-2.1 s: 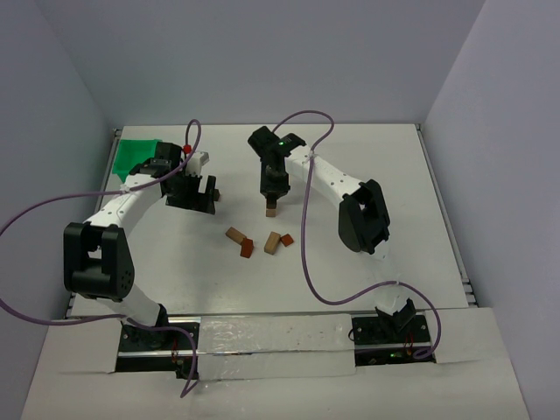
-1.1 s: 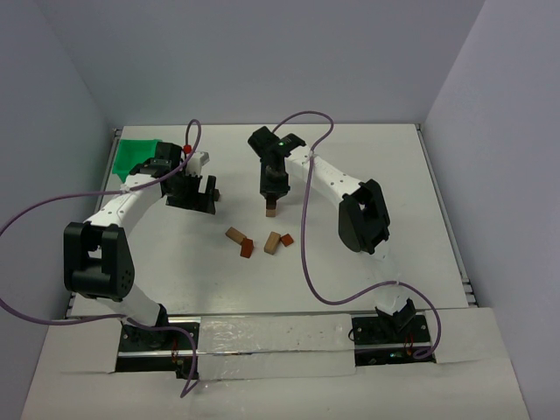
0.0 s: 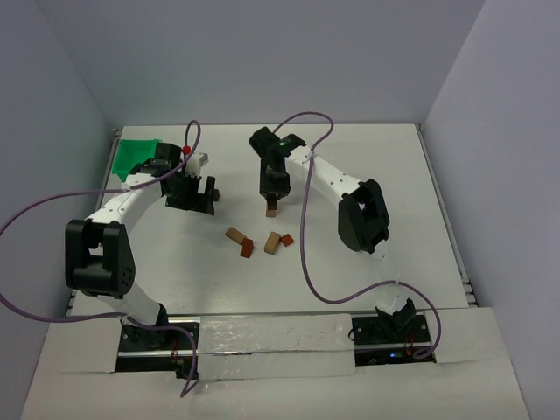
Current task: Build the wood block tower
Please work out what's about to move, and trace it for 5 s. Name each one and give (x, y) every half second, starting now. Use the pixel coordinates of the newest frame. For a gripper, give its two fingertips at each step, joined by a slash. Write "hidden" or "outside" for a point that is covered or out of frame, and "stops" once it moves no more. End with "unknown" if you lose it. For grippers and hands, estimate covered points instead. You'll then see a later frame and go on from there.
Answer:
left gripper: (187, 210)/(213, 214) (187, 210)/(213, 214) (187, 210)/(213, 214) (188, 209)/(213, 213) (188, 208)/(213, 213) (189, 208)/(214, 212) (189, 207)/(214, 211) (191, 204)/(217, 209) (200, 192)/(224, 195) (217, 191)/(241, 193) (229, 191)/(253, 192)
right gripper: (265, 199)/(279, 199) (262, 200)/(280, 201) (261, 203)/(281, 204) (260, 205)/(279, 206) (259, 206)/(278, 208) (259, 207)/(277, 208) (253, 206)/(282, 208) (250, 203)/(280, 204) (260, 176)/(290, 176) (275, 185)/(304, 185) (283, 195)/(312, 195)

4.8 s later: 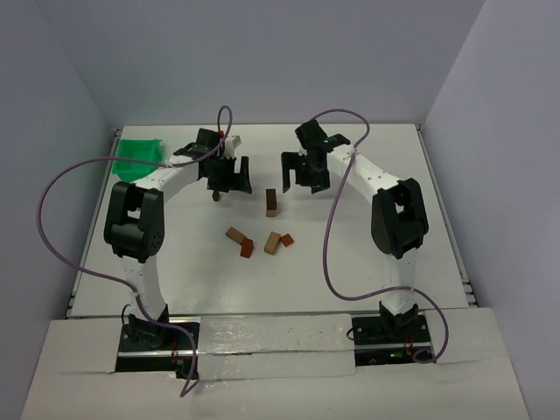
left gripper: (227, 192)/(251, 193) (231, 190)/(255, 191) (236, 189)/(258, 189) (239, 190)/(261, 191) stops
right gripper: (283, 192)/(312, 192) (283, 198)/(311, 198) (282, 202)/(310, 201) (281, 205)/(309, 204) (282, 210)/(309, 209) stops

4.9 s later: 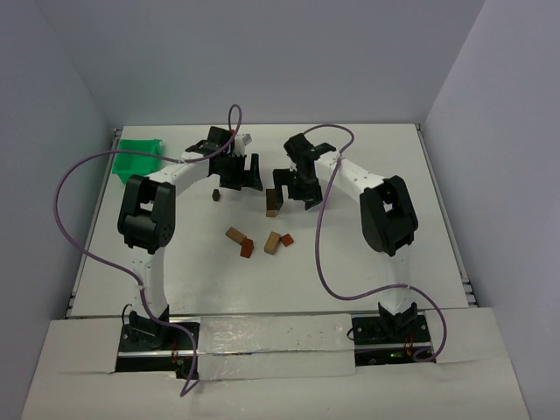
light wood rectangular block: (272, 242) (272, 242) (272, 242) (272, 242) (272, 242) (272, 242) (272, 242) (272, 242) (270, 243) (267, 229) (265, 195)
left gripper: (240, 190)/(263, 191) (240, 190)/(263, 191) (238, 191)/(261, 191) (229, 197)/(250, 196) (218, 214)/(234, 212) (236, 234)/(247, 233) (253, 240)/(265, 243) (264, 237)/(277, 242) (264, 239)/(276, 243) (261, 226)/(273, 231) (259, 194)/(272, 198)
right gripper: (278, 210)/(305, 210) (278, 210)/(305, 210) (278, 211)/(306, 211) (284, 215)/(311, 213) (301, 217)/(329, 212) (316, 217)/(343, 214) (327, 216)/(356, 215) stops

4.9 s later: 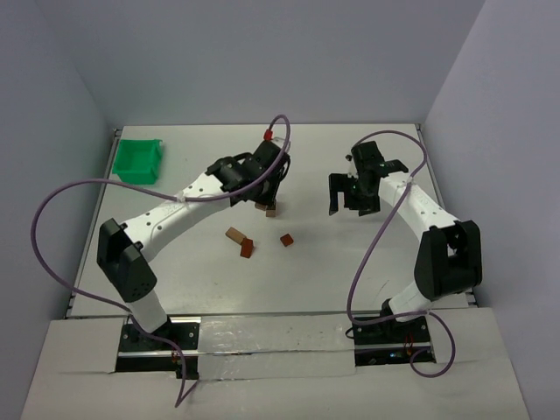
light wood rectangular block: (263, 199) (269, 184) (270, 187) (270, 189) (268, 190) (268, 192) stops
left gripper: (258, 198)/(270, 202) (263, 183)/(276, 185) (263, 185)/(277, 186) (263, 186)/(277, 186) (261, 187)/(275, 187) (261, 189)/(275, 189) (261, 192)/(275, 192) (261, 192)/(275, 192) (262, 191)/(276, 191) stops

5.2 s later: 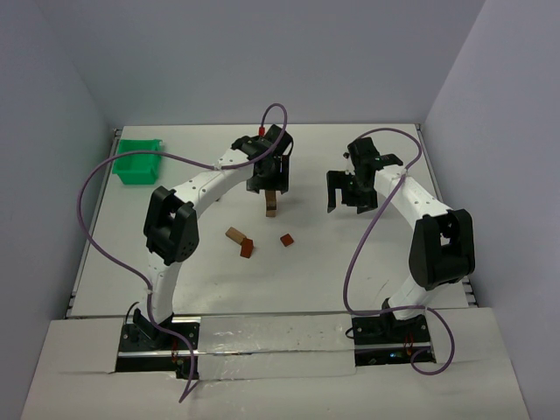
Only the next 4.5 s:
left gripper: (256, 192)/(283, 192) (246, 182)/(264, 179) (221, 185)/(234, 181) (200, 192)/(209, 190) (200, 185)/(208, 185) (203, 190)/(212, 190) (206, 198)/(217, 197) (210, 197)/(218, 198) (214, 195)/(219, 198) (209, 197)/(220, 196)
right gripper: (328, 212)/(357, 213) (322, 220)/(344, 217) (314, 229)/(334, 221) (308, 234)/(328, 224) (309, 235)/(326, 226) (313, 238)/(331, 229) (318, 241)/(336, 232) stops

